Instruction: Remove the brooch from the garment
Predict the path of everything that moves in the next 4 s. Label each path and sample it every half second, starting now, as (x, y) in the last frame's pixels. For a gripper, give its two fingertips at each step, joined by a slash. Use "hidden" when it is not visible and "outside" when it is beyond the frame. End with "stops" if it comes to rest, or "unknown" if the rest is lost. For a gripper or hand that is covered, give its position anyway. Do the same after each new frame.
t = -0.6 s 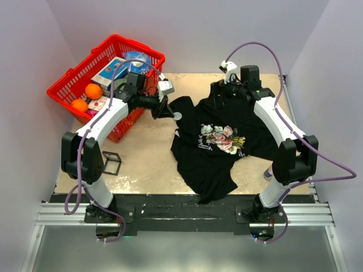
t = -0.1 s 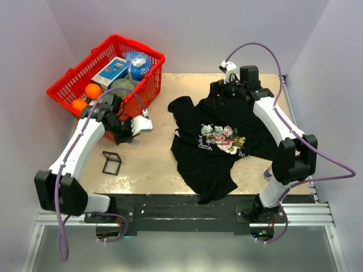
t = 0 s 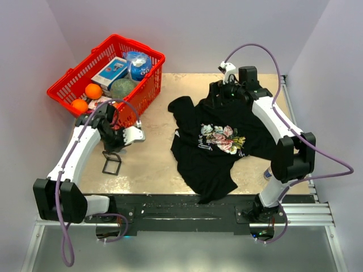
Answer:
round brooch: (121, 151) hidden hidden hidden hidden hidden hidden hidden (108, 165)
robot's left gripper: (119, 150)/(119, 151) (102, 164)/(103, 164) (102, 156)/(102, 156) (104, 155)/(104, 155) (104, 162)/(105, 162) (106, 158)/(107, 158) (107, 160)/(107, 160) (104, 161)/(106, 167) (100, 135)/(106, 151)
robot's right gripper: (205, 103)/(218, 97) (203, 102)/(217, 96) (202, 102)/(216, 97) (202, 102)/(216, 96) (202, 101)/(216, 96) (201, 101)/(215, 96) (201, 101)/(214, 96) (201, 101)/(214, 96) (201, 96)/(215, 91)

